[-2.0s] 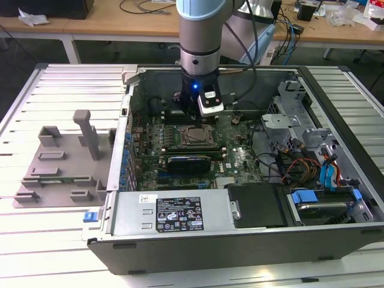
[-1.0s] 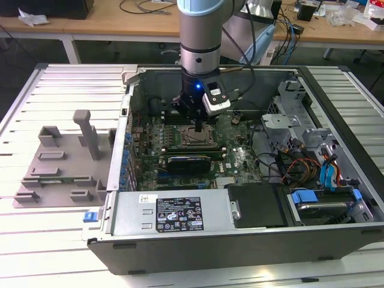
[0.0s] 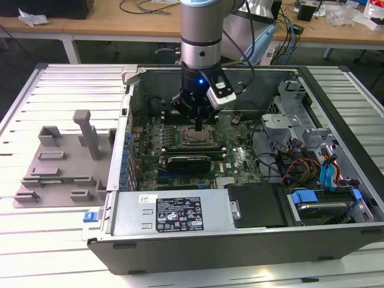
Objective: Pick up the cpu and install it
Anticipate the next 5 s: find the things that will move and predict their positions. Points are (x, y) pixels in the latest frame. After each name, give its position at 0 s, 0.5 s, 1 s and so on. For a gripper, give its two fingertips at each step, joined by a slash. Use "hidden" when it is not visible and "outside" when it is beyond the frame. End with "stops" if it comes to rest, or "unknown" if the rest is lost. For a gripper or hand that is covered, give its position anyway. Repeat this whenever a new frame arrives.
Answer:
gripper: (199, 130)/(199, 130) (199, 129)/(199, 129) (199, 129)/(199, 129) (199, 129)/(199, 129) (199, 131)/(199, 131) (200, 134)/(200, 134) (200, 138)/(200, 138) (199, 140)/(199, 140) (196, 141)/(195, 141) stops

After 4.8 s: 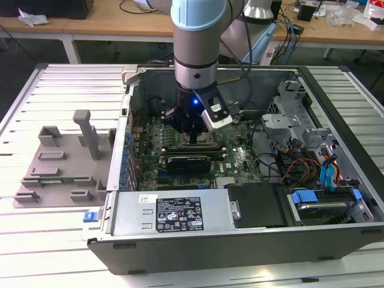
gripper: (194, 142)/(194, 142) (194, 143)/(193, 143) (193, 143)/(192, 143) (190, 144)/(190, 144) (189, 144)/(189, 144) (189, 145)/(189, 145) (189, 145)/(189, 145) (189, 145)/(188, 145) stops

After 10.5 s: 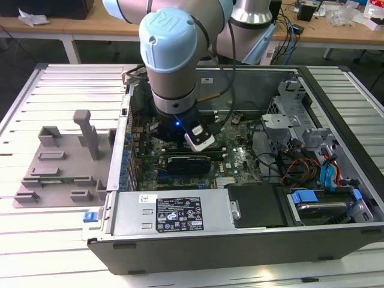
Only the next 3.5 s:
gripper: (182, 146)/(181, 146) (181, 146)/(181, 146) (180, 145)/(180, 145) (180, 145)/(180, 145) (181, 138)/(180, 138) (181, 134)/(180, 134) (182, 135)/(182, 135) (190, 135)/(190, 135)

